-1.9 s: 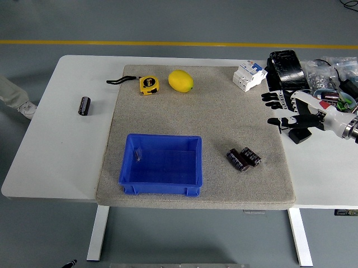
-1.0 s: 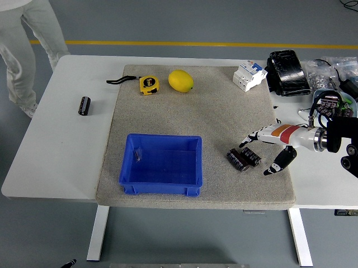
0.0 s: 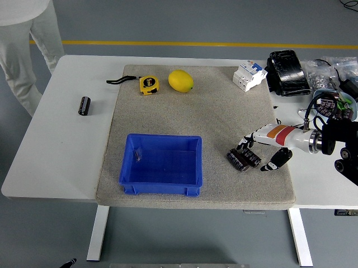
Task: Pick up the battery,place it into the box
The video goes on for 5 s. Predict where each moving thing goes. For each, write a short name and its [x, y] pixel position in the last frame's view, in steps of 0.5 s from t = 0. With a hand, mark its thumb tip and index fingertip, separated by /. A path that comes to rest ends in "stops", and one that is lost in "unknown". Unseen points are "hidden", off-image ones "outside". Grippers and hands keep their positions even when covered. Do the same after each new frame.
short black cylindrical battery: [251, 157] [251, 156] [253, 152] [244, 131] [207, 127] [175, 142] [166, 161] [166, 164] [166, 159] [166, 159] [167, 165]
right robot hand: [260, 169]/[237, 149] [260, 164]/[241, 149] [261, 158]/[244, 144] [253, 138]/[234, 122] [217, 133]/[196, 119] [187, 147]/[163, 136] [180, 159]/[146, 140] [201, 154]/[164, 127] [233, 153]/[201, 127] [248, 167]/[222, 145] [245, 172]/[219, 150]

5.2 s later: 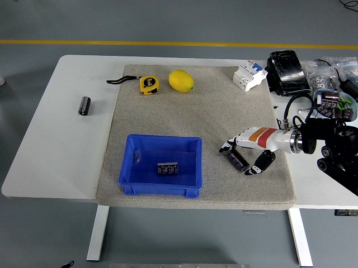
short black cylindrical battery: [168, 168] [167, 161] [167, 161] [167, 165] [167, 163] [167, 163] [166, 161] [162, 158] [159, 169] [161, 162] [160, 164]
long black cylindrical battery: [238, 160] [237, 162] [238, 153] [225, 137] [199, 137] [180, 150] [168, 162] [161, 174] [161, 179] [161, 175] [161, 178]
right robot hand: [245, 173]/[219, 151] [246, 172]/[225, 158] [245, 163]/[229, 149] [232, 147]/[216, 132] [207, 147]/[188, 133] [191, 160]/[163, 144] [183, 166]/[147, 143] [200, 148]/[173, 118] [247, 105]/[240, 71] [279, 80]/[294, 49] [332, 65]/[325, 60]

